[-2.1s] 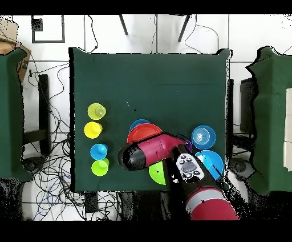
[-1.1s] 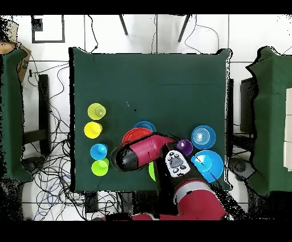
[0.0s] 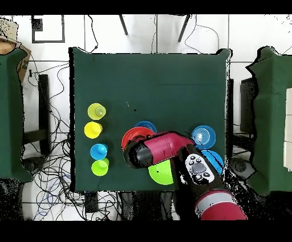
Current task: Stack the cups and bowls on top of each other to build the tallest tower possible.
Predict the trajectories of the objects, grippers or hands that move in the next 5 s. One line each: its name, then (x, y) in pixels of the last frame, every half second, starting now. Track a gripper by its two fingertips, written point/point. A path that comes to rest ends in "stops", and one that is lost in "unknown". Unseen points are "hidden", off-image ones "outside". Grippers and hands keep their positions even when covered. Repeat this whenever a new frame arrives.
robot gripper: (134, 150)/(143, 146) (127, 149)/(136, 145) (124, 149)/(134, 145) (124, 149)/(134, 145) (125, 149)/(134, 145) (125, 150)/(134, 145) (125, 150)/(134, 146) (128, 150)/(137, 145) (132, 149)/(141, 145) stops

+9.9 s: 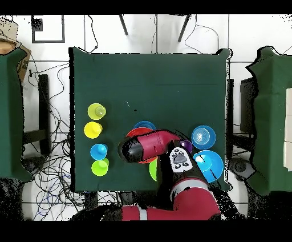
red bowl: (143, 146) (143, 145) (143, 144) (143, 144) (143, 144) (143, 144) (142, 141) (141, 134) (140, 123) (140, 118) (141, 117)
robot gripper: (128, 147)/(137, 143) (128, 145)/(137, 141) (128, 142)/(138, 139) (128, 141)/(138, 138) (128, 141)/(138, 138) (128, 141)/(138, 138) (127, 139)/(137, 136) (126, 133)/(135, 131) (127, 129)/(136, 128) (130, 129)/(139, 128) (131, 130)/(141, 128)

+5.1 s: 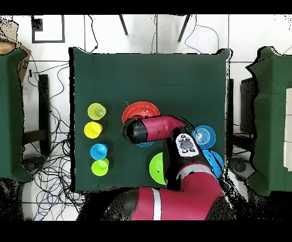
red bowl: (141, 117) (141, 117) (141, 117) (141, 118) (141, 118) (141, 118) (141, 118) (141, 118) (141, 118) (145, 116) (158, 116)
robot gripper: (131, 130)/(141, 128) (131, 130)/(141, 128) (131, 129)/(141, 128) (135, 128)/(145, 126) (137, 126)/(147, 124) (138, 125)/(147, 123) (142, 125)/(152, 123) (149, 126)/(158, 124) (152, 127)/(161, 126) (150, 130)/(160, 128) (150, 132)/(160, 130)

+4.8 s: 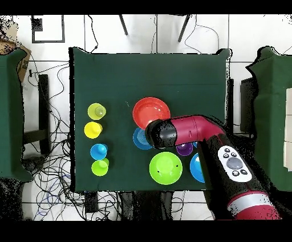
red bowl: (151, 114) (163, 118) stops
robot gripper: (150, 132)/(160, 130) (151, 133)/(160, 131) (150, 134)/(160, 132) (150, 134)/(159, 132) (149, 134)/(159, 132) (149, 134)/(158, 131) (145, 133)/(154, 130) (137, 131)/(147, 129) (133, 129)/(142, 126) (131, 121)/(141, 119) (135, 113)/(144, 112)

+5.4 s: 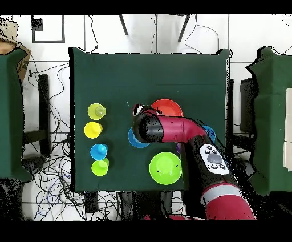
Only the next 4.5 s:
robot gripper: (138, 108)/(147, 108) (142, 111)/(152, 112) (146, 114)/(155, 115) (147, 117)/(157, 118) (147, 118)/(157, 119) (145, 120)/(155, 121) (142, 121)/(152, 121) (139, 120)/(149, 121) (138, 120)/(148, 121) (136, 122)/(145, 122)

